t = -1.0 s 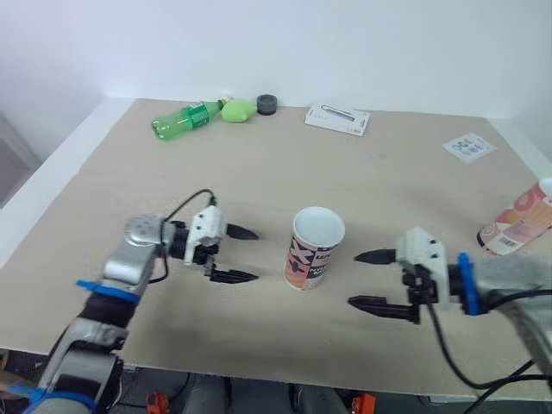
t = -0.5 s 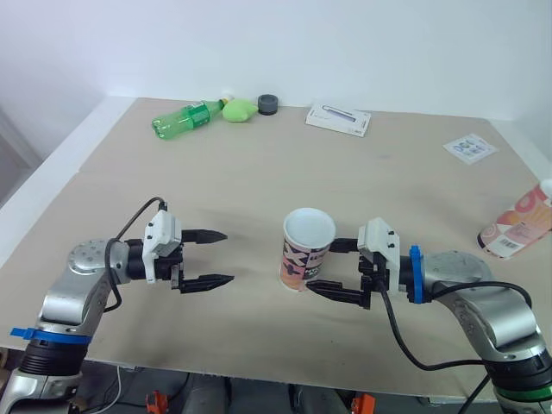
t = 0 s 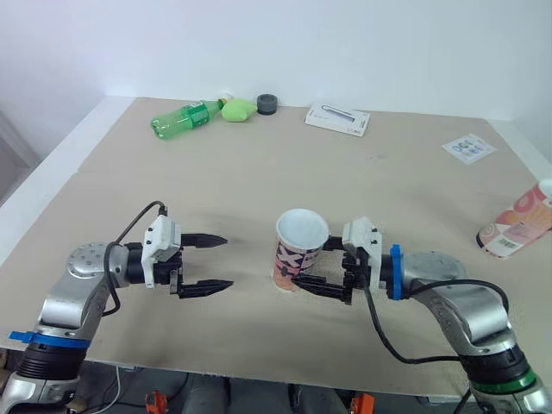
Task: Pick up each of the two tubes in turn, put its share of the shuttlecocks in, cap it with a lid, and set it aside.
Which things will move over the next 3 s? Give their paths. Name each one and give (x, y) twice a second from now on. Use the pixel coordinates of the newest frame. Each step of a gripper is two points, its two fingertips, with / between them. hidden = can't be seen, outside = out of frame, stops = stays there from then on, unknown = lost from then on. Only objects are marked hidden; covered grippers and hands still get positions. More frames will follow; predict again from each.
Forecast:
pink and black patterned tube with white lid: (298, 250) (309, 239) (413, 209) (469, 212) (480, 216) (473, 213) (467, 211)
left gripper: (228, 241)/(234, 282) (236, 239)/(242, 281) (255, 240)/(260, 282) (270, 229)/(279, 267) (279, 222)/(289, 259) (285, 219)/(294, 258) (290, 216)/(298, 258)
right gripper: (302, 241)/(290, 279) (311, 236)/(297, 266) (407, 211)/(387, 230) (462, 209)/(438, 223) (474, 216)/(445, 229) (467, 223)/(432, 236) (461, 229)/(422, 241)

